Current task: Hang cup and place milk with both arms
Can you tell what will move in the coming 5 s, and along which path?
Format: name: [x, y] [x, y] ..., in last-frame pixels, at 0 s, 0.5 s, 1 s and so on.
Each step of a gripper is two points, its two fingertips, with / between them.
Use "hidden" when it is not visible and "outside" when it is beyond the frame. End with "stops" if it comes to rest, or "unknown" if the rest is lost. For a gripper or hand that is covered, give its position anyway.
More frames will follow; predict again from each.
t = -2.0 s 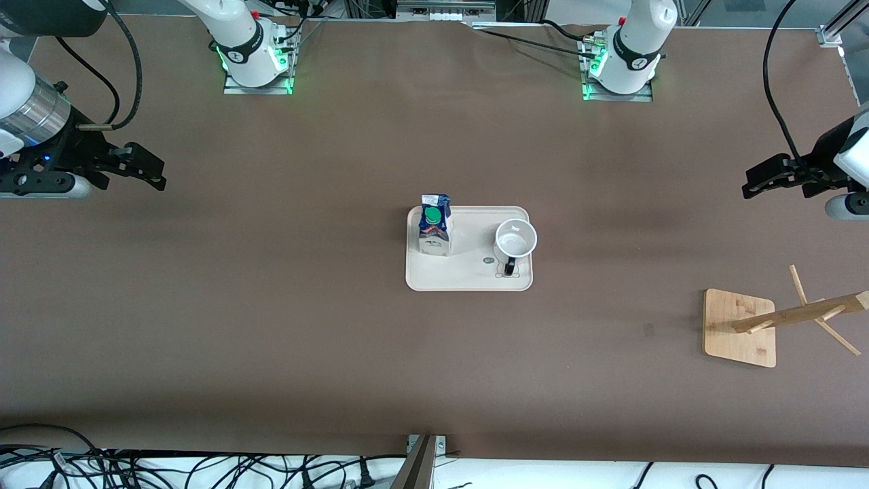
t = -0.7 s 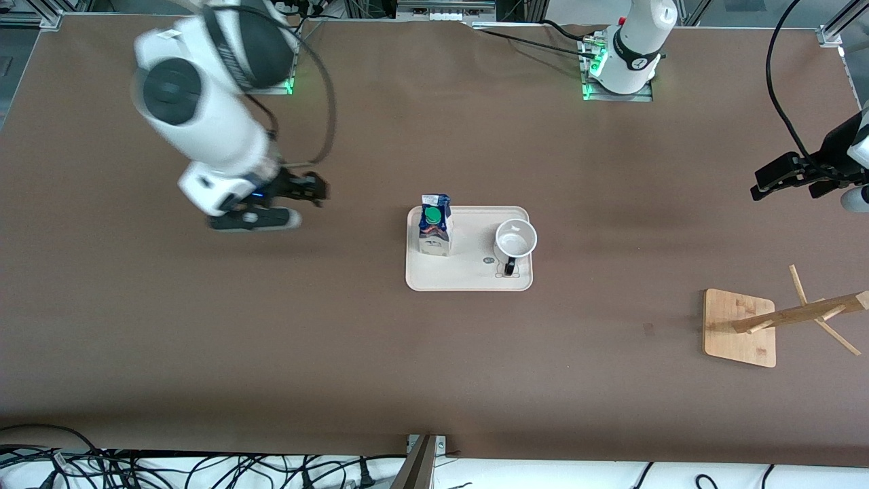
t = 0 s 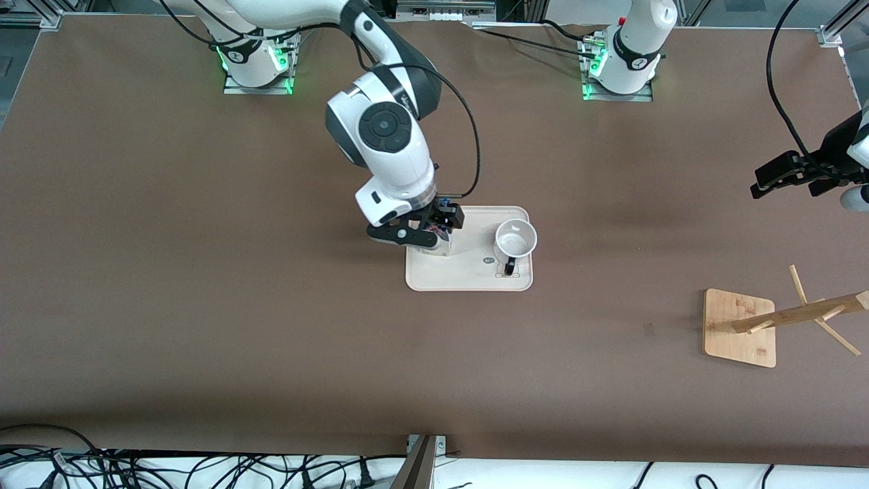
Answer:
blue and white milk carton: [434, 224] [434, 224] [434, 224] [399, 235] [299, 247] [250, 247] stops
robot's left gripper: [755, 193]/[809, 192] [751, 195]/[803, 193] [719, 207]/[770, 207] [652, 210]/[700, 217] [576, 213]/[619, 228] [513, 216]/[554, 228] [480, 216]/[517, 228] [471, 215]/[507, 225] [476, 224]/[511, 234] [478, 234]/[506, 242] [490, 240]/[492, 240]
robot's right gripper: [407, 222]/[448, 229] [414, 220]/[453, 227] [420, 222]/[442, 226] [393, 225]/[407, 227] [273, 249]/[287, 248] [229, 248]/[244, 247] [228, 250]/[251, 248] [217, 251]/[255, 249] [184, 248]/[228, 246] [120, 191]/[173, 188] [112, 189]/[164, 186]

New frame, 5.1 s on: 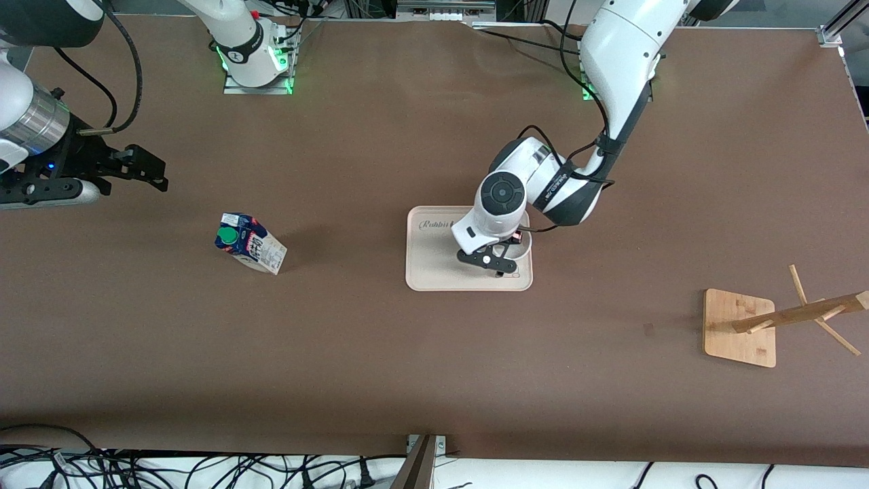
white smiley mug: [512, 240] [520, 238] [602, 236] [693, 262] [763, 274] [786, 286] [798, 292] [810, 290] [809, 297] [807, 328] [798, 315]
robot's left gripper: [490, 240]/[492, 240] [493, 236]/[495, 236] [568, 234]/[571, 234] [671, 263]/[673, 262] [742, 280]/[744, 279] [769, 294]/[771, 293] [777, 297]/[779, 296] [797, 296]/[799, 295] [798, 296]/[808, 293] [783, 279]/[816, 272] [776, 249]/[821, 247]

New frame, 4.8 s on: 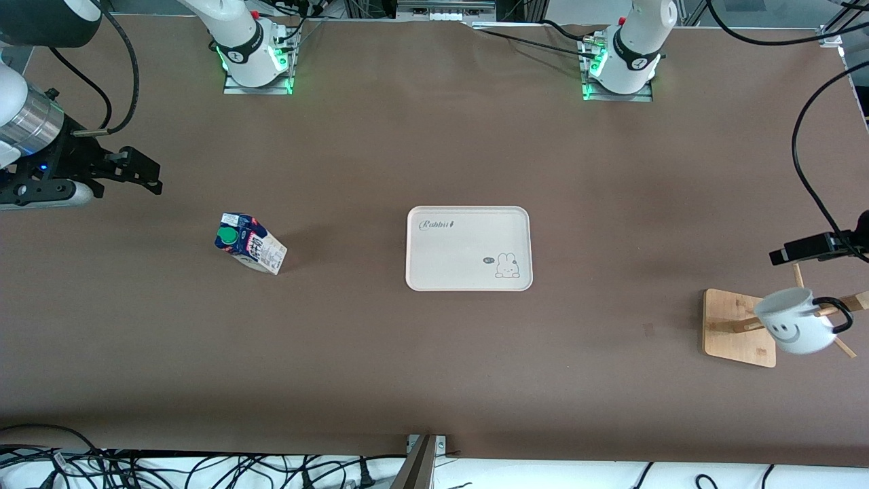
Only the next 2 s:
robot's left gripper: [774, 258]/[816, 255] [772, 232]/[819, 230] [725, 195]/[784, 200] [725, 187]/[785, 193] [747, 176]/[802, 181]

